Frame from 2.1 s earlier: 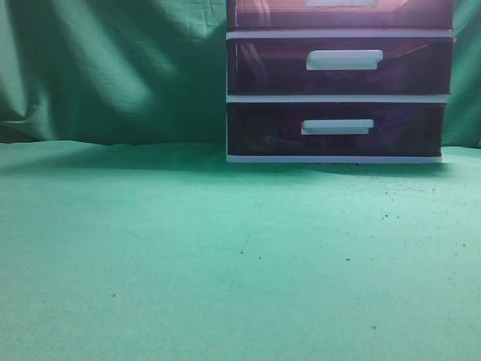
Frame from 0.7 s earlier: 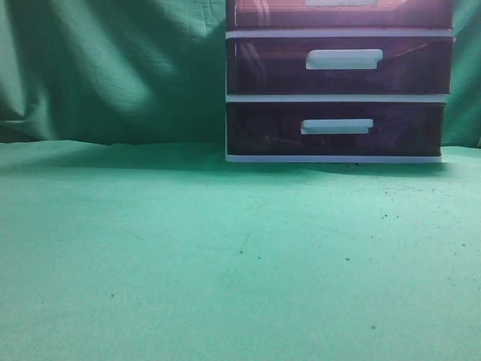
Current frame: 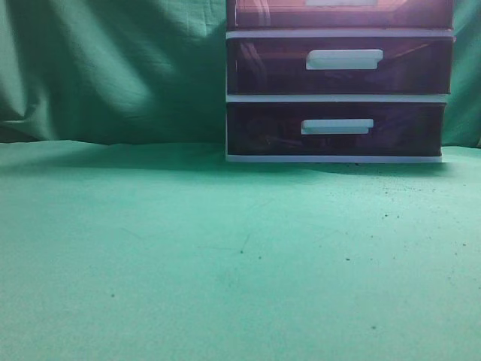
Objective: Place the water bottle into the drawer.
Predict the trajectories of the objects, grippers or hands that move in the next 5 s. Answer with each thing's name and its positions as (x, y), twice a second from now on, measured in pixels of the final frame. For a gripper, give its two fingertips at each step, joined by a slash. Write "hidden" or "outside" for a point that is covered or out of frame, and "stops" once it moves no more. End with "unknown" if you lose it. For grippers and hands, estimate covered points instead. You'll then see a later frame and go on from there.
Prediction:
black robot gripper: outside outside outside outside outside outside outside outside outside (387, 2)/(397, 7) (349, 2)/(375, 21)

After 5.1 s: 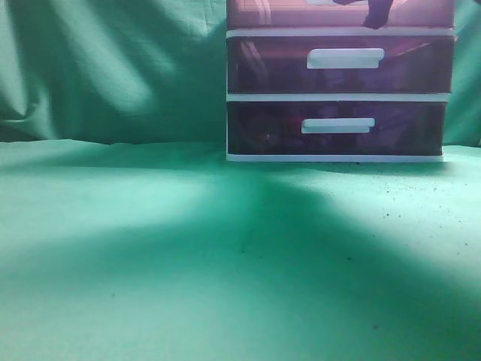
translucent purple drawer: (340, 13) (349, 11) (353, 9) (349, 9) (345, 10) stops
clear plastic water bottle: hidden hidden hidden hidden hidden hidden hidden (256, 8) (263, 9) (361, 11) (361, 11)
black robot gripper: (337, 2)/(368, 26) (380, 1)/(398, 22) (413, 1)/(425, 16) (417, 5)/(431, 14) (408, 9)/(423, 19) (412, 11)/(426, 20) (411, 11)/(426, 20) (412, 12)/(427, 21) (413, 14)/(428, 22) (411, 14)/(426, 23) (415, 14)/(429, 21)

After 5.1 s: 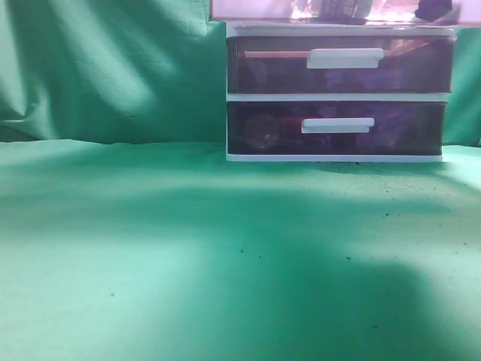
clear plastic water bottle: (361, 11) (355, 10) (346, 12) (342, 15) stops
black robot gripper: (416, 14)/(430, 21) (404, 2)/(415, 13) (373, 0)/(389, 20) (339, 6)/(375, 30) (340, 21)/(372, 31) outside outside outside outside outside outside

